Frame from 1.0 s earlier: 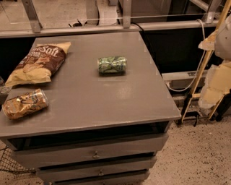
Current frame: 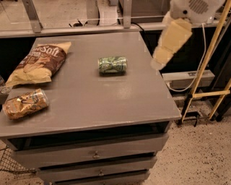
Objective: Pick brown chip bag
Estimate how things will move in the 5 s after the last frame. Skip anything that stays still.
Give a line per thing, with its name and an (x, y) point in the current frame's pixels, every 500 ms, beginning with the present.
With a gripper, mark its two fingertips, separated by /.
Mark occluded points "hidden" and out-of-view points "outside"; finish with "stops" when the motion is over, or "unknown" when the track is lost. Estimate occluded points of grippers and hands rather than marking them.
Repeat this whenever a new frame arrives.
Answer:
robot gripper: (156, 68)/(165, 23) (132, 52)/(144, 15) (127, 48)/(140, 13) (92, 48)/(106, 21) (64, 58)/(87, 30) (46, 70)/(77, 40) (37, 76)/(71, 50) (33, 75)/(70, 52) (30, 76)/(69, 53) (23, 76)/(66, 55) (16, 75)/(63, 57)

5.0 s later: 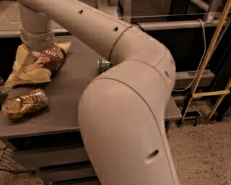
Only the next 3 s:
brown chip bag: (38, 64) (38, 65) (38, 65) (37, 64) (38, 62) (36, 55) (35, 48)
robot gripper: (16, 75)/(63, 57) (17, 77)/(60, 61) (18, 78)/(57, 65) (29, 73)/(49, 65) (35, 66)/(40, 61) (36, 57)/(40, 53) (34, 48)/(39, 45)

